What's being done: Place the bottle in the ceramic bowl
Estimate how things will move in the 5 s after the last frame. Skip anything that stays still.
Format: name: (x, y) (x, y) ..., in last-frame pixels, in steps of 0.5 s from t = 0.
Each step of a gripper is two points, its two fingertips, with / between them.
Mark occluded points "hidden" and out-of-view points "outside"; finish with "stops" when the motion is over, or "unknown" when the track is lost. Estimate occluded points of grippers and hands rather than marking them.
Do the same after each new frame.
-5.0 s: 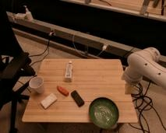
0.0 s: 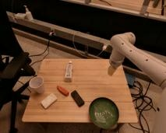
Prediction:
robot's right gripper: (110, 77)/(115, 70) (108, 76)/(112, 69) (106, 75)/(110, 68) (104, 76)/(110, 66) (92, 73)/(105, 65) (86, 70)/(96, 65) (84, 71)/(93, 66) (84, 72)/(92, 67) (79, 72)/(88, 67) (76, 68)/(92, 66) (78, 66)/(89, 68)

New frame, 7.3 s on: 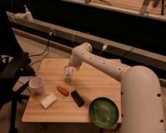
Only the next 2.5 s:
robot's right gripper: (68, 68)/(78, 70) (69, 69)/(77, 70) (68, 69)/(77, 71) (65, 69)/(78, 71) (64, 70)/(78, 73) (60, 74)/(72, 77)

